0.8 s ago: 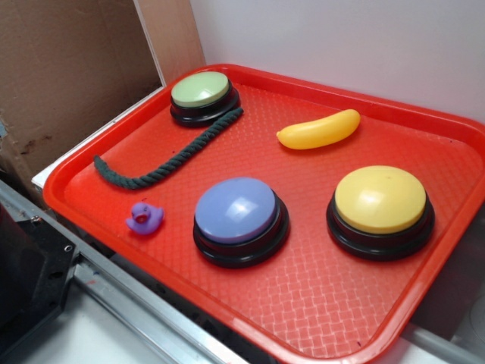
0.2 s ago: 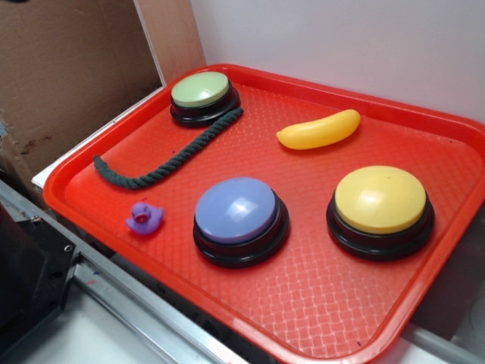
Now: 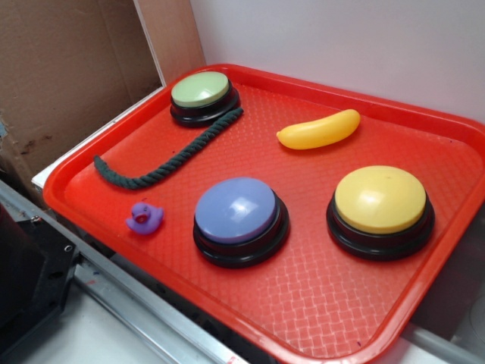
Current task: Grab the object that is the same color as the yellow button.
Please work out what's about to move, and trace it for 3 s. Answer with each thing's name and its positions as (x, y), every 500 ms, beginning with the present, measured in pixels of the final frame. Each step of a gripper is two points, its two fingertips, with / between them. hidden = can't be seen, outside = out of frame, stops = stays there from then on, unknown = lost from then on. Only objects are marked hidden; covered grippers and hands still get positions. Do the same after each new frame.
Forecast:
yellow toy banana: (320, 131) (320, 131) (320, 131) (320, 131) (320, 131) (319, 132) (307, 136)
robot's right gripper: outside outside (296, 12)/(312, 42) (319, 73)/(325, 102) (310, 118)/(316, 146) (307, 138)/(313, 165) (302, 147)/(307, 165)

